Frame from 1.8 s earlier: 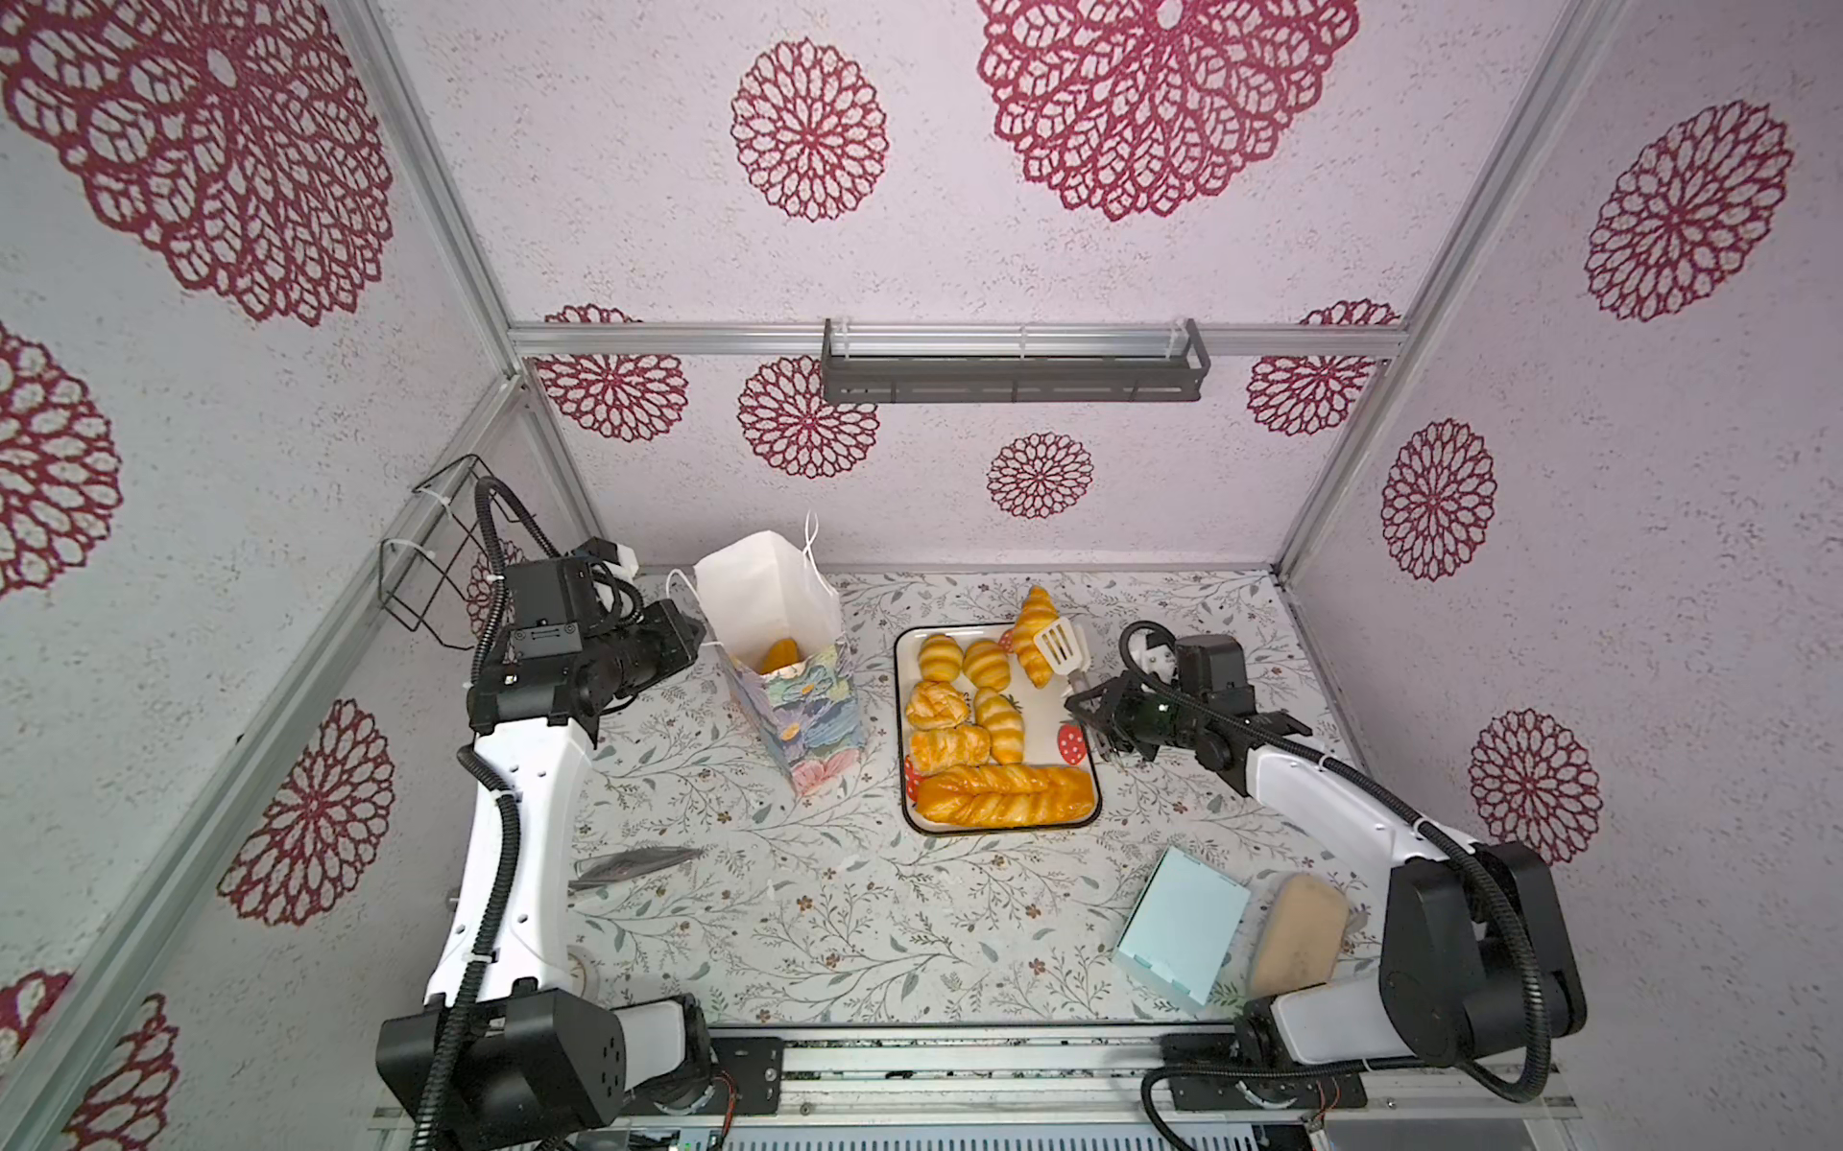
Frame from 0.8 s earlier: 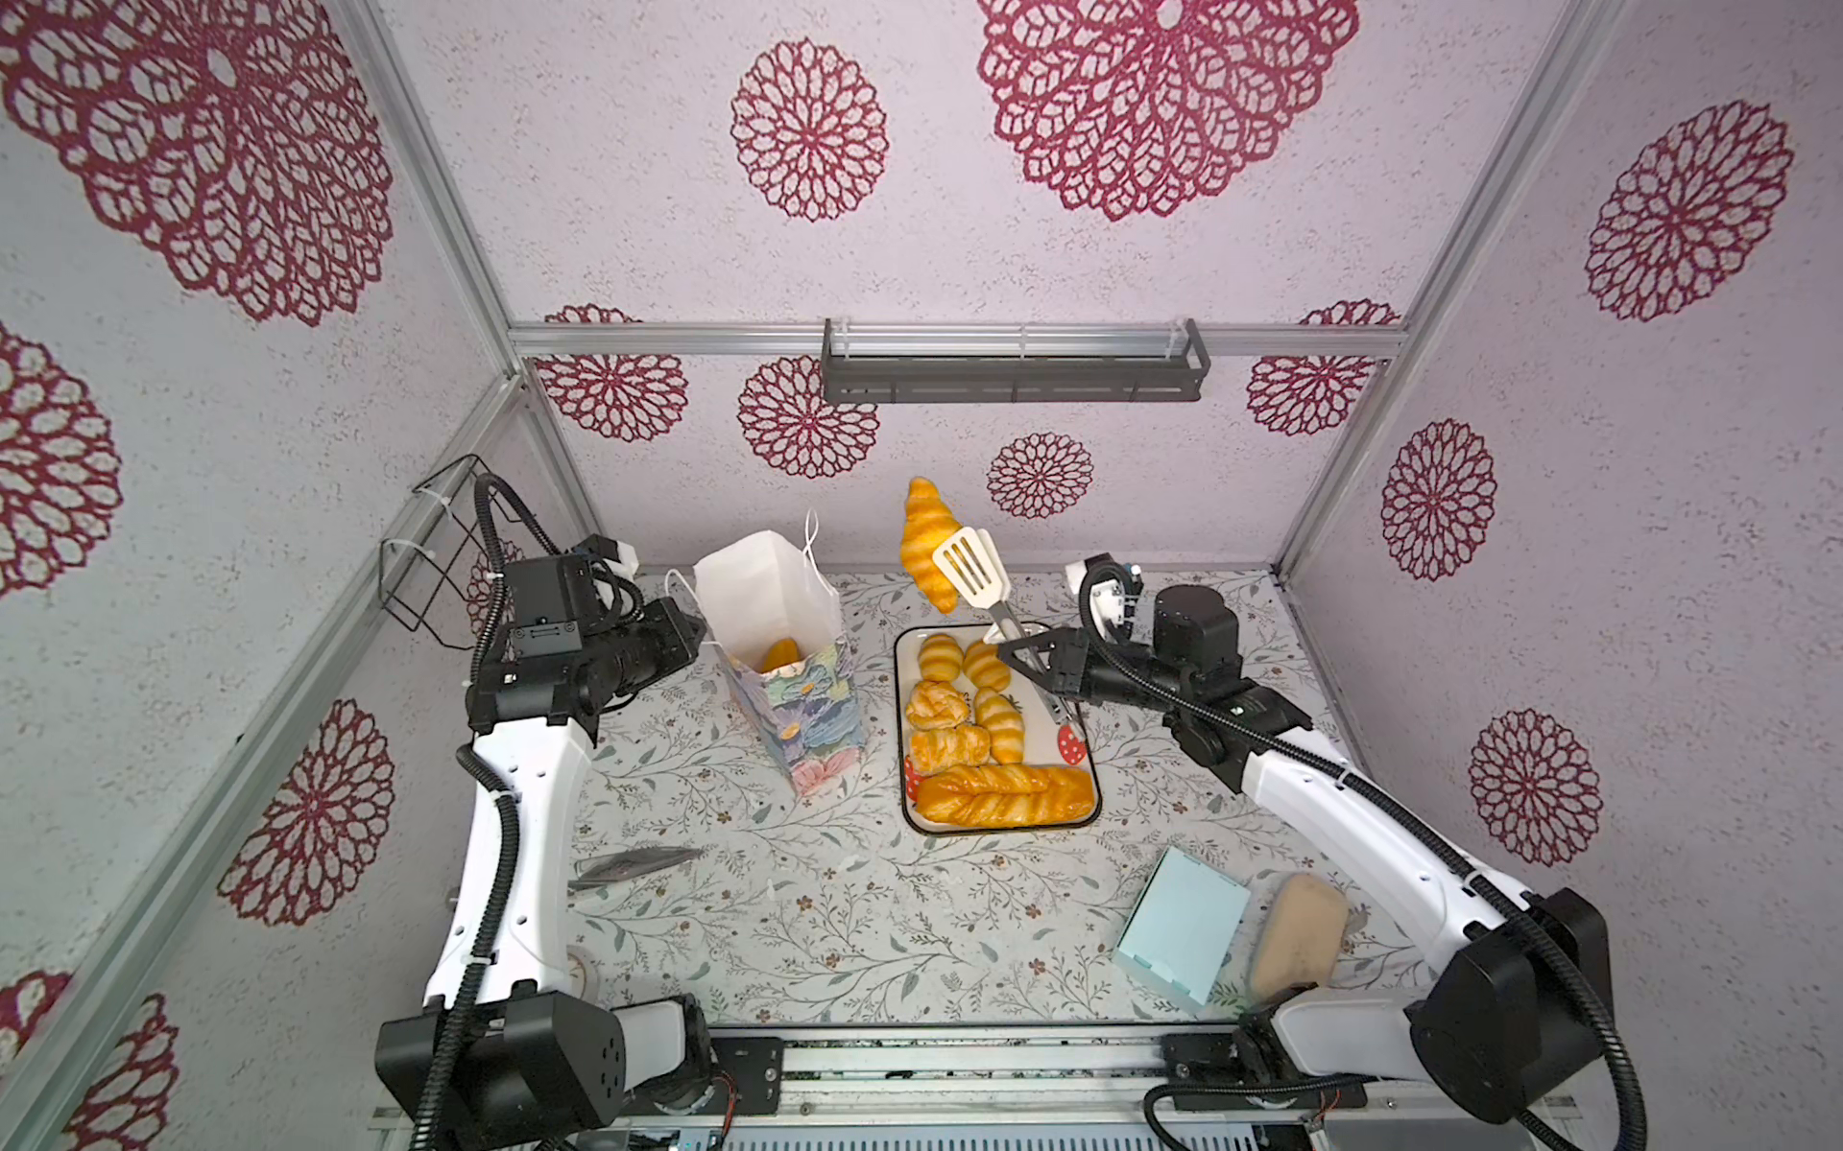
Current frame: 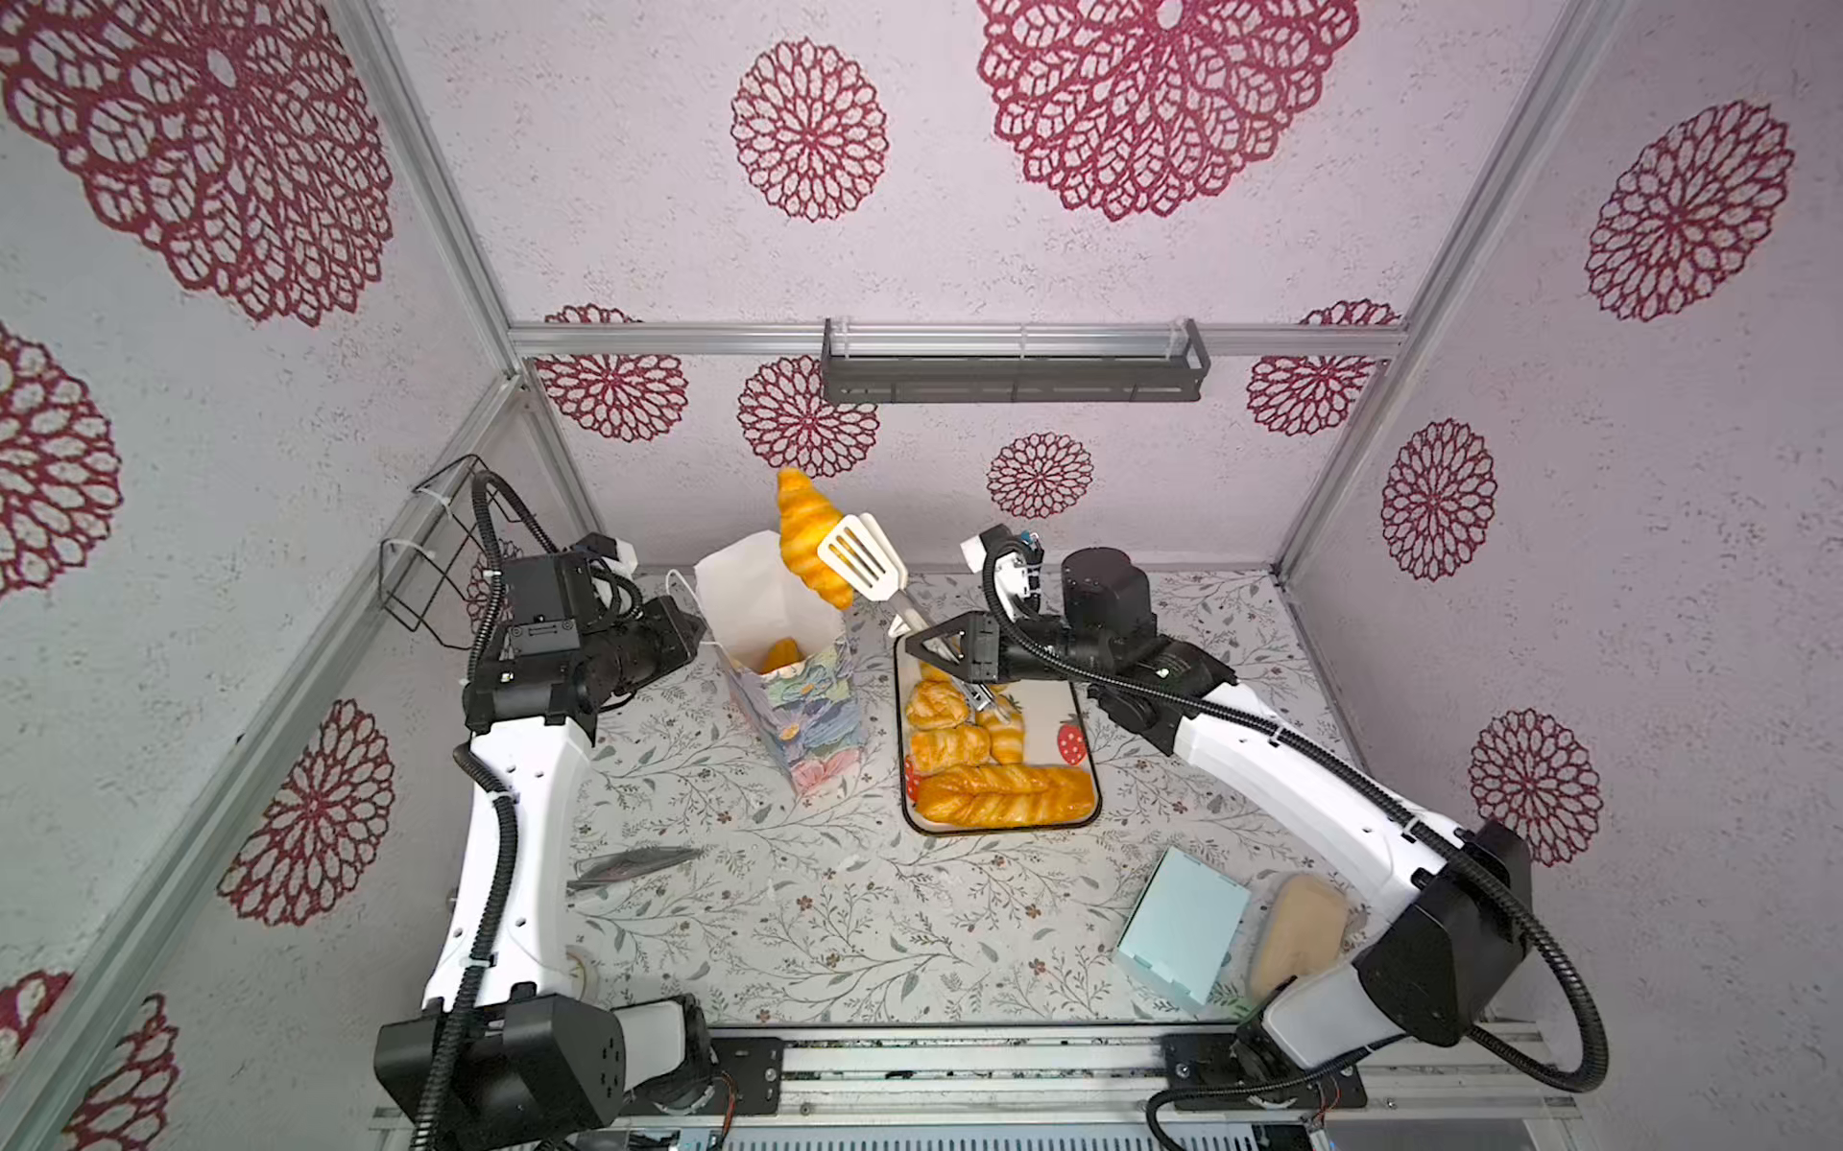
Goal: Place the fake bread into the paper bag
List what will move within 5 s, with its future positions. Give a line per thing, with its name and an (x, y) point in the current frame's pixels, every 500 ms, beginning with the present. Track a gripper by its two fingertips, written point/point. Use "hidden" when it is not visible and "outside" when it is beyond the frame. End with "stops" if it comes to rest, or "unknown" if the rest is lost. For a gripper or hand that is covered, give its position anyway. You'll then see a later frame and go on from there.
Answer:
fake croissant: (812, 538) (790, 557) (769, 575) (771, 575) hidden hidden hidden hidden hidden hidden hidden
robot's right gripper: (906, 645)/(913, 645) (863, 659)/(872, 659) (859, 663)/(869, 663) (858, 658)/(870, 658) (860, 664)/(875, 664) (860, 662)/(880, 662) (860, 648)/(882, 648) (872, 644)/(894, 643) (927, 619)/(949, 618) (983, 624)/(1005, 627) (1000, 633)/(1024, 637)

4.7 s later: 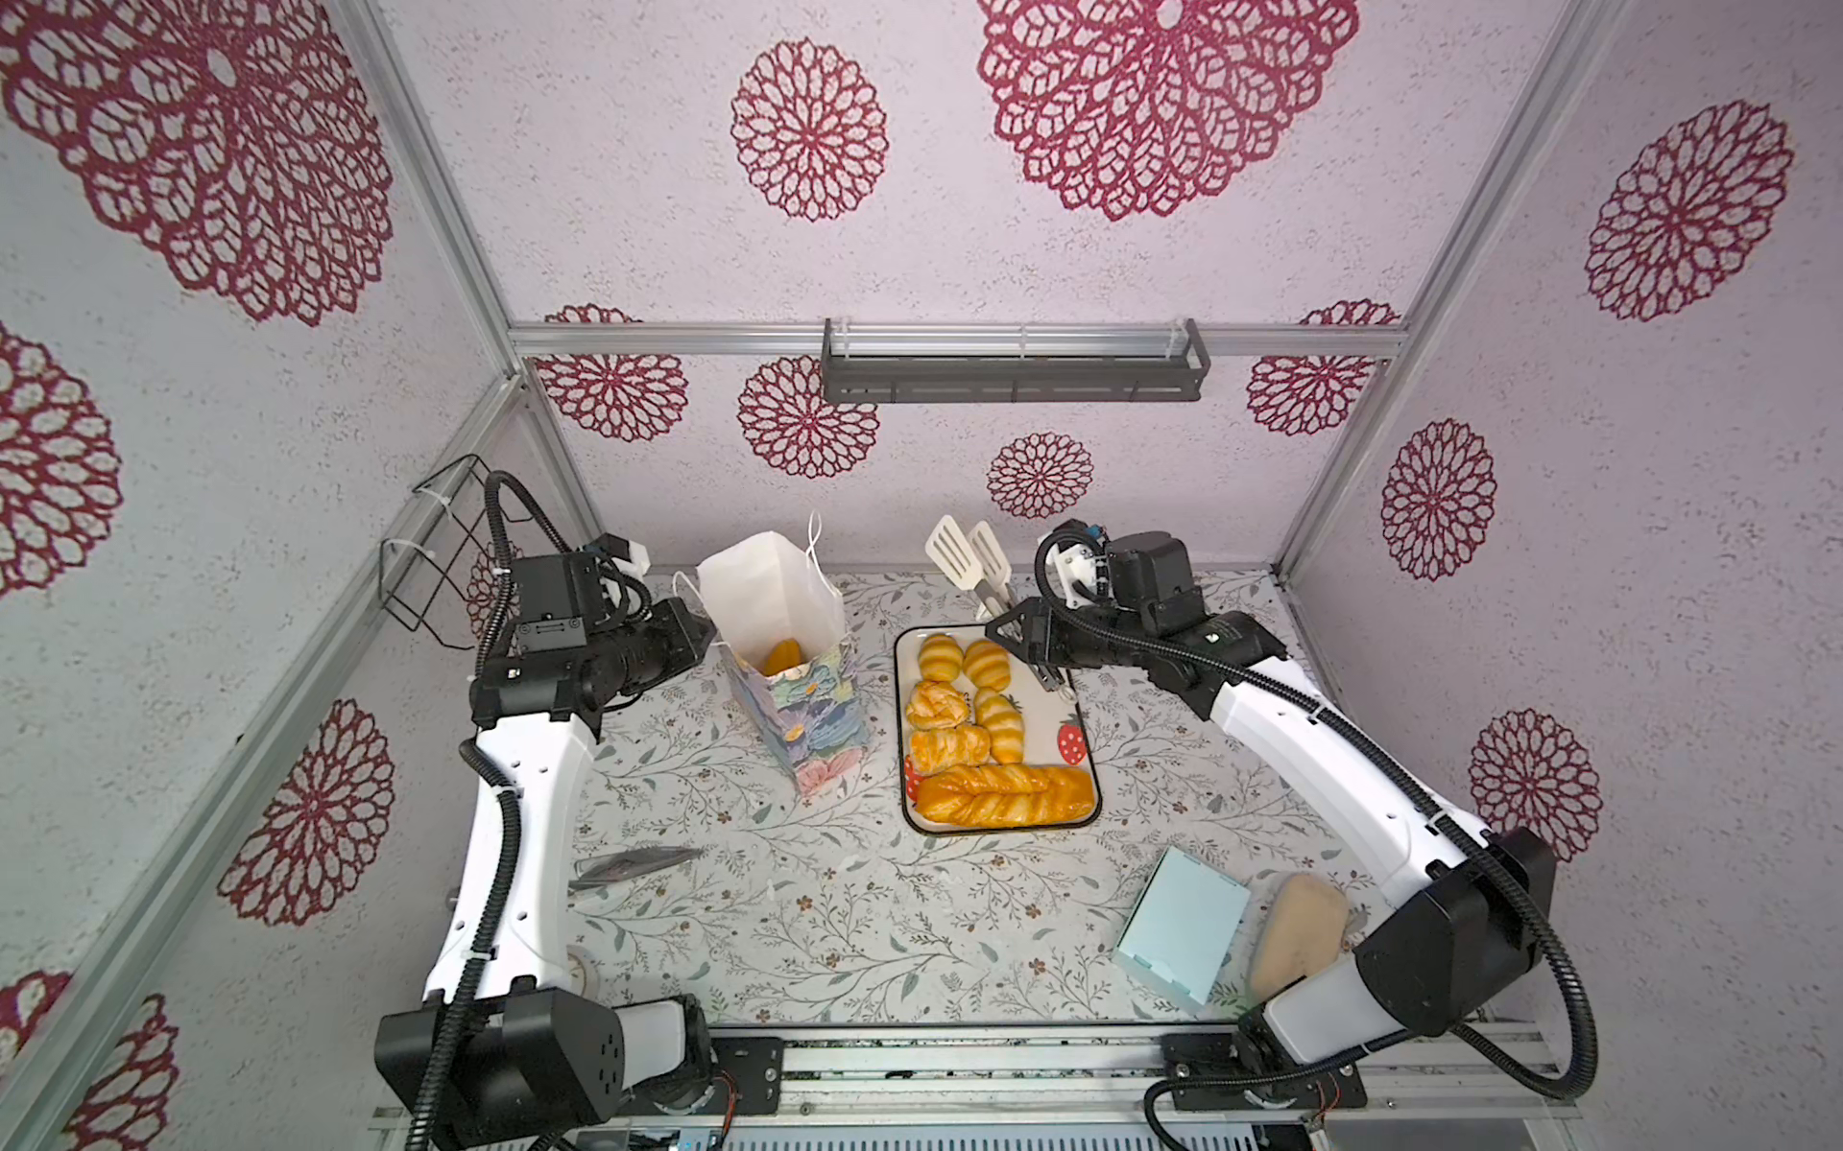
robot's right gripper: (989, 629)/(1012, 633) (1007, 643)/(1031, 647) (1028, 659)/(1054, 664) (1038, 666)/(1064, 671) (1034, 690)/(1061, 695) (1028, 708)/(1057, 713) (1018, 703)/(1049, 708) stops

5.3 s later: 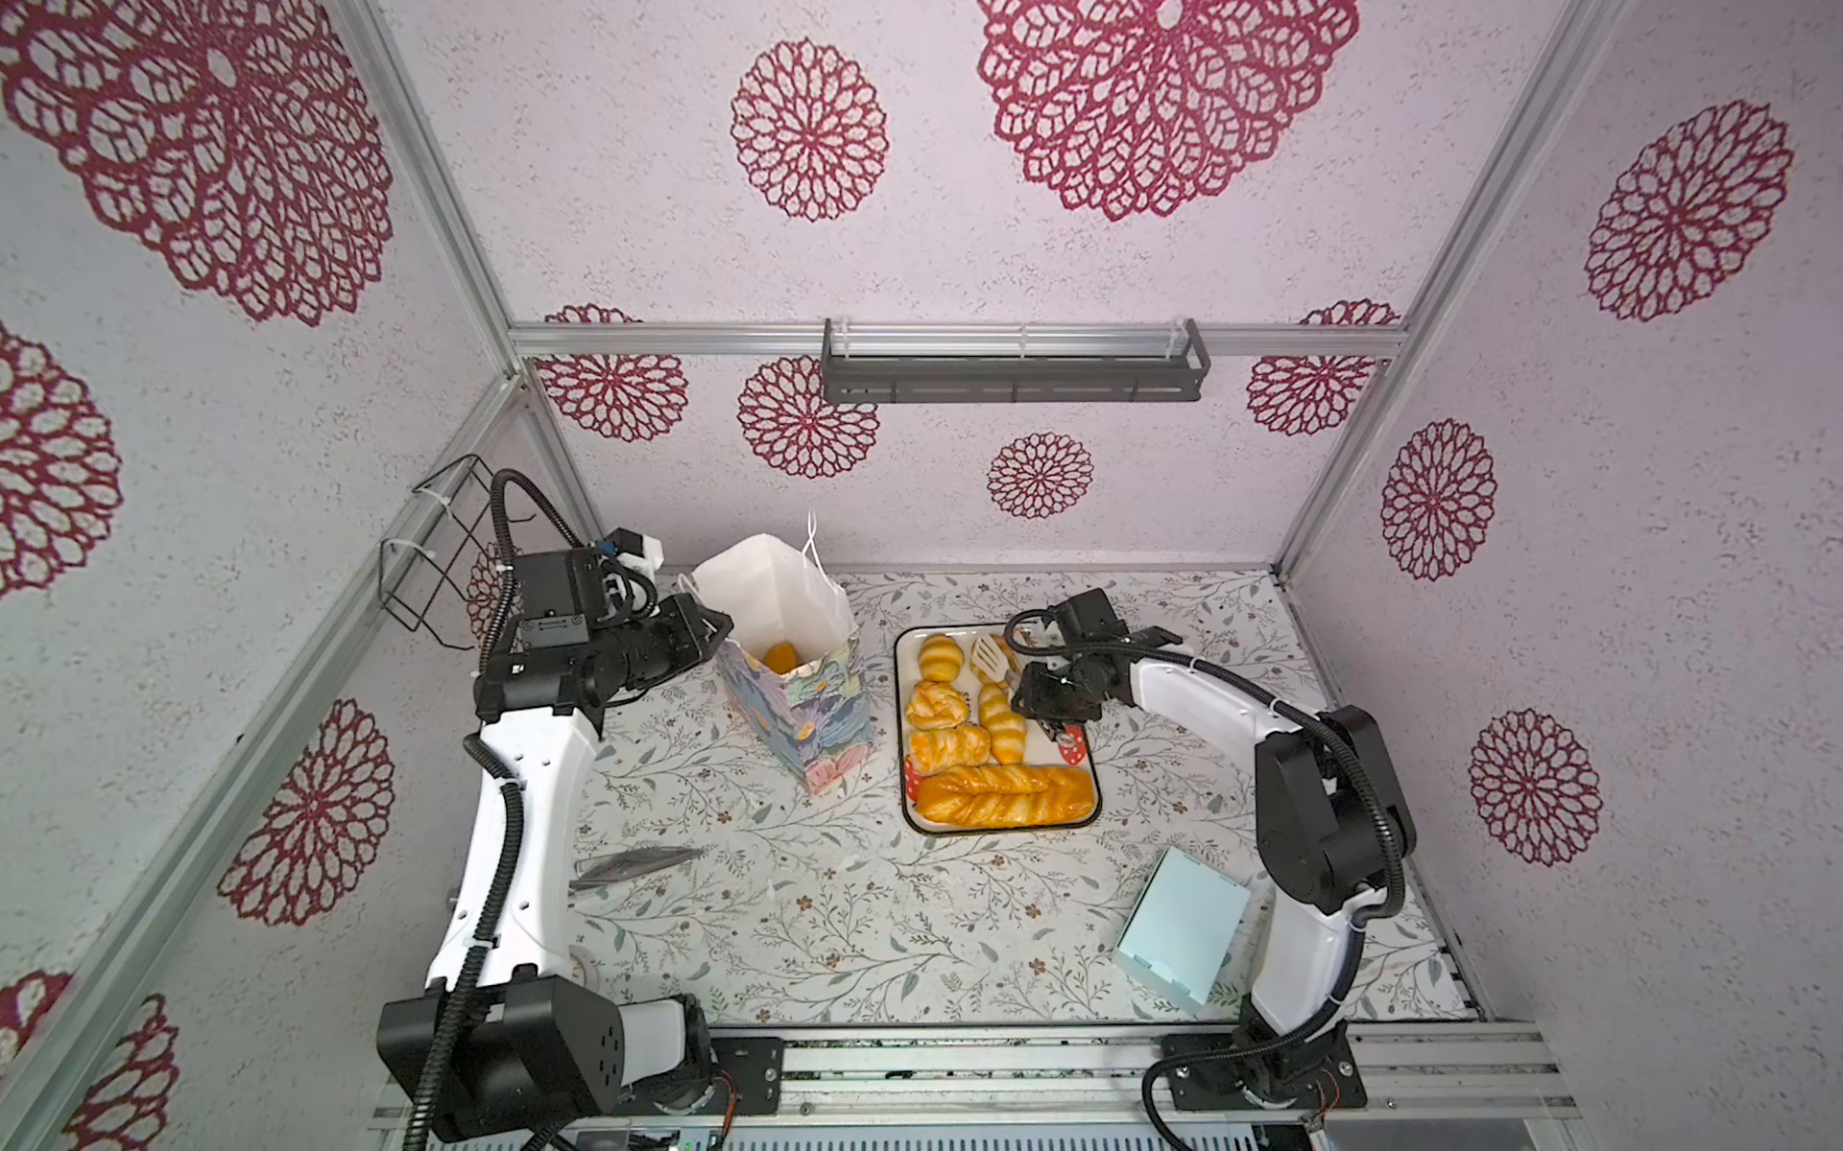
round striped bread roll: (991, 659) (993, 643) (999, 620) (983, 616) (954, 588) (928, 574) (887, 555) (844, 554) (803, 577) (785, 596) (773, 614)
robot's left gripper: (725, 625)/(731, 622) (725, 626)/(730, 623) (713, 630)/(719, 627) (700, 630)/(705, 627) (692, 630)/(697, 627) stops
robot's right gripper: (1014, 706)/(1039, 709) (1019, 690)/(1043, 693) (1023, 675)/(1048, 678) (1012, 678)/(1037, 680) (991, 654)/(1016, 654) (976, 649)/(999, 648) (943, 640)/(967, 636) (909, 644)/(933, 637) (873, 664)/(896, 654) (850, 690)/(873, 679) (842, 702)/(866, 689)

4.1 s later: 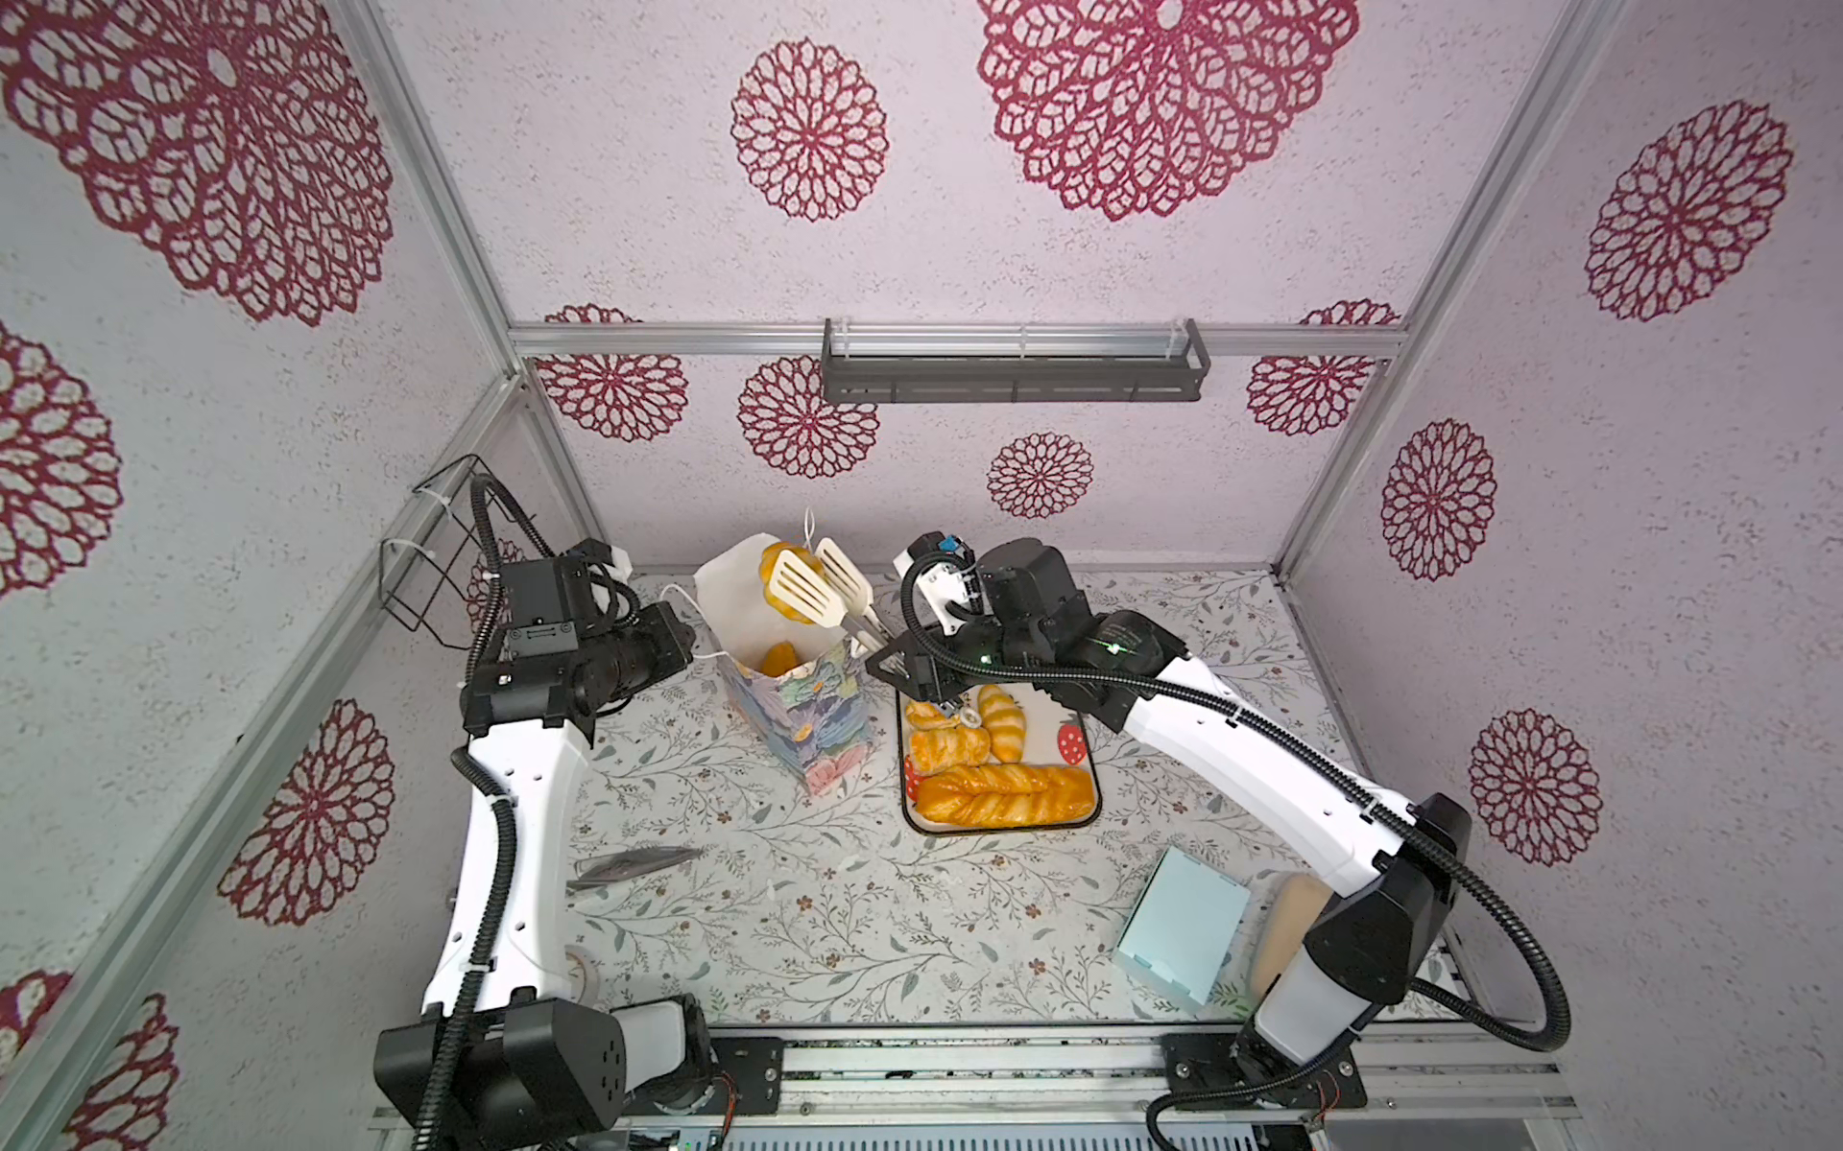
round striped bread roll: (795, 581) (783, 599) (771, 617) (766, 636) (766, 653) hidden hidden hidden hidden hidden hidden
robot's right gripper: (867, 667)/(890, 657) (847, 694)/(871, 683) (841, 702)/(865, 689) (841, 706)/(867, 692) (841, 704)/(870, 690) (860, 689)/(891, 673) (943, 643)/(975, 633) (986, 625)/(1018, 624) (981, 645)/(1013, 646) (977, 662)/(1008, 666) (975, 675)/(1004, 679)

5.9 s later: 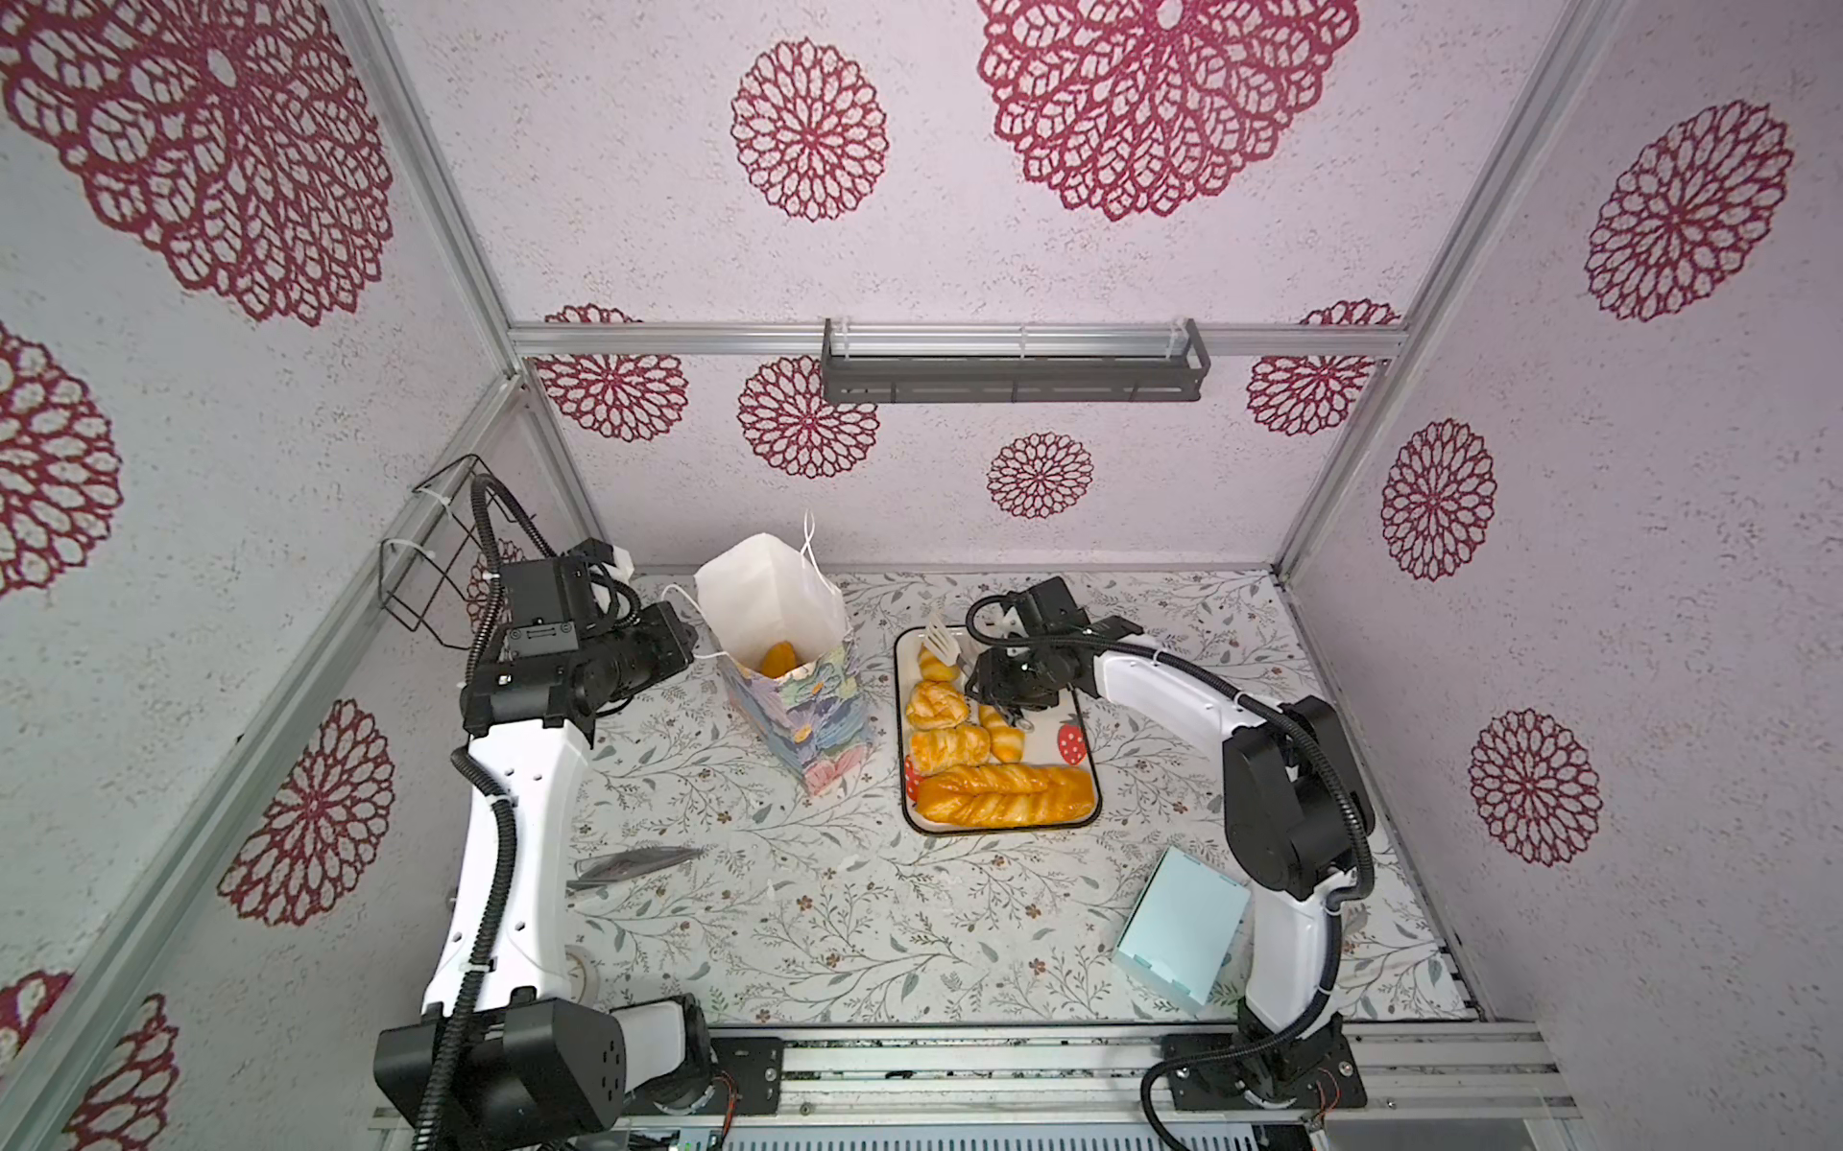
round striped bread roll: (939, 659) (939, 659) (939, 659) (939, 659) (942, 655) (950, 633) (940, 612) (921, 590) (896, 586) (861, 579) (823, 585)
robot's right gripper: (969, 690)/(999, 694) (964, 697)/(994, 701) (963, 696)/(990, 701) (967, 696)/(987, 699) (975, 689)/(995, 692) (984, 677)/(1005, 680) (984, 665)/(1005, 668) (970, 656)/(989, 657) (952, 663)/(972, 662) (924, 660)/(944, 655) (897, 663)/(917, 655)

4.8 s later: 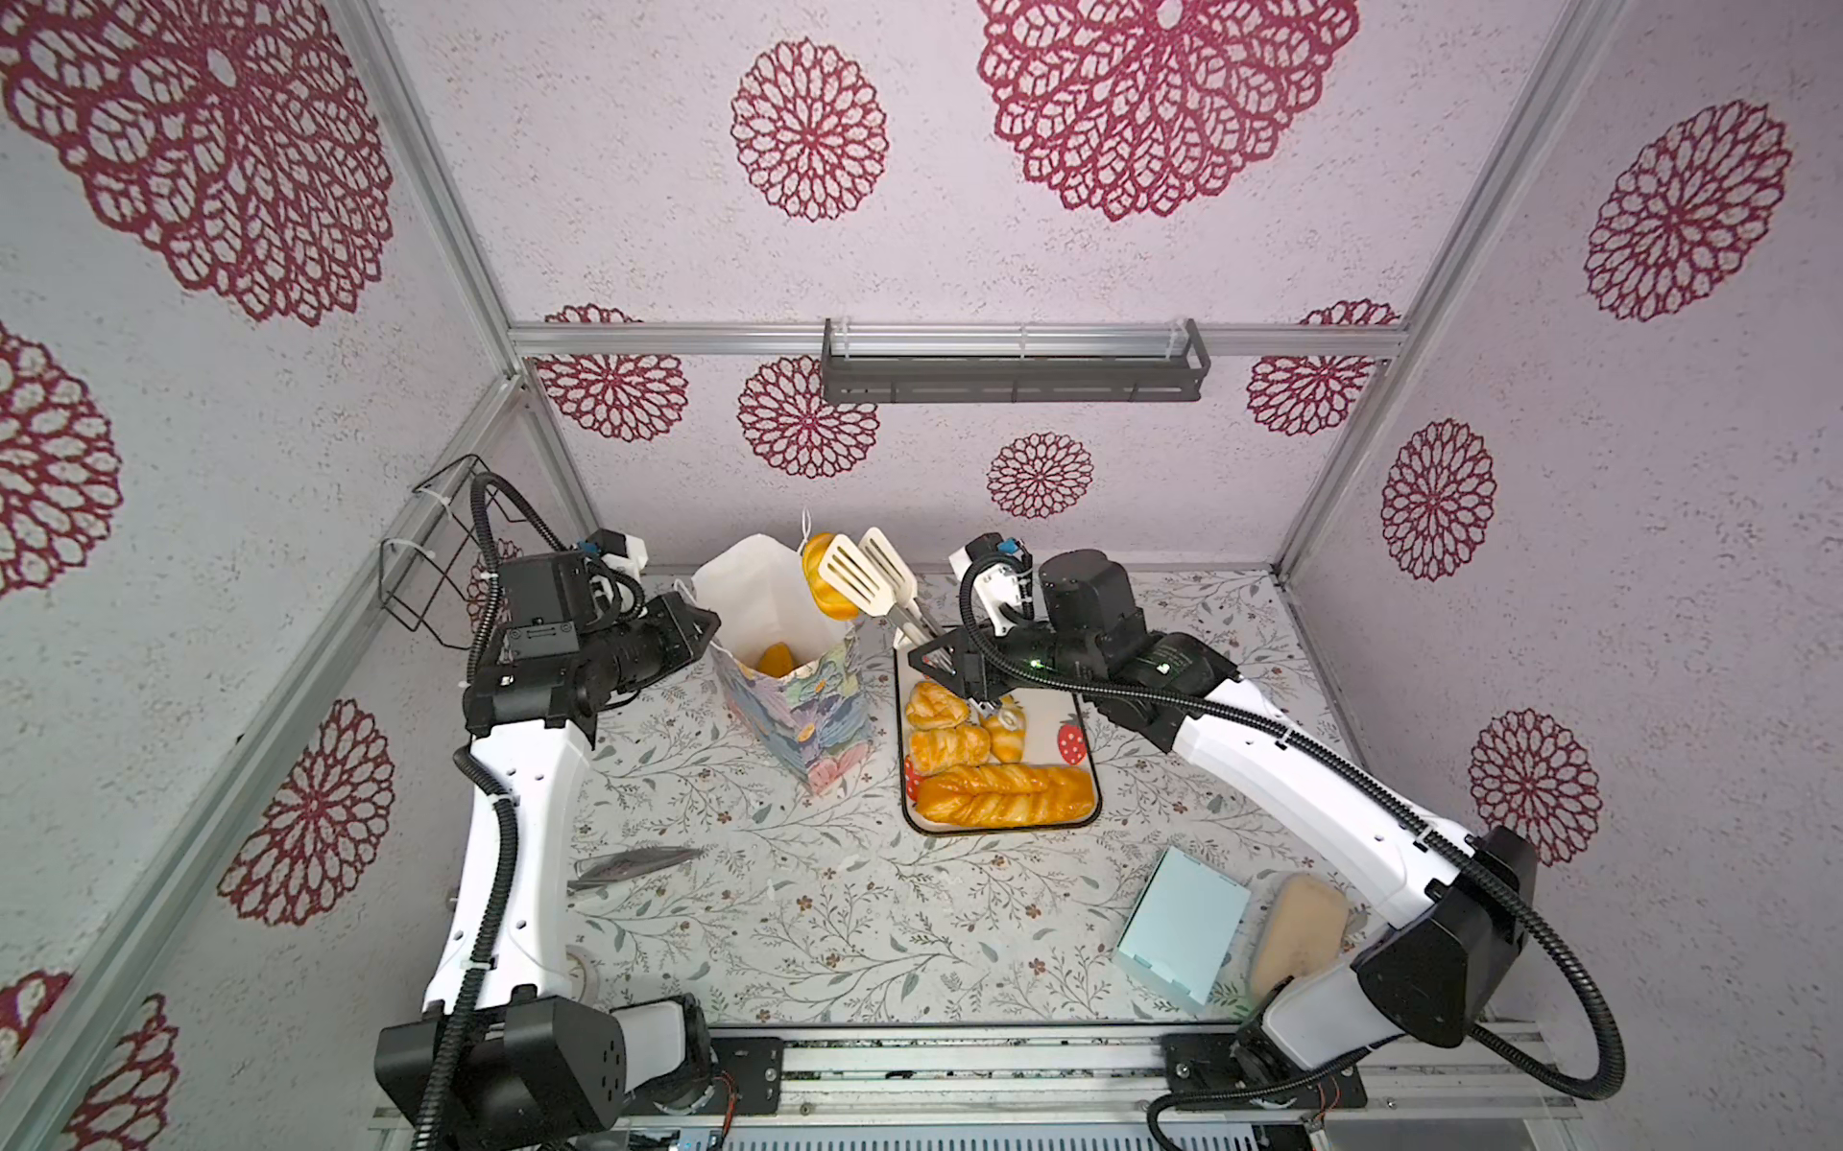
round striped bread roll: (835, 575) (804, 599) (791, 607) (791, 623) (775, 668) stops
robot's right gripper: (909, 659)/(928, 652) (881, 675)/(900, 665) (871, 684)/(891, 674) (866, 688)/(890, 677) (867, 688)/(895, 675) (897, 669)/(928, 654) (973, 660)/(1004, 652) (1029, 705)/(1064, 702) (1043, 728)/(1078, 727) (1044, 753)/(1078, 753) (1038, 762)/(1071, 764)

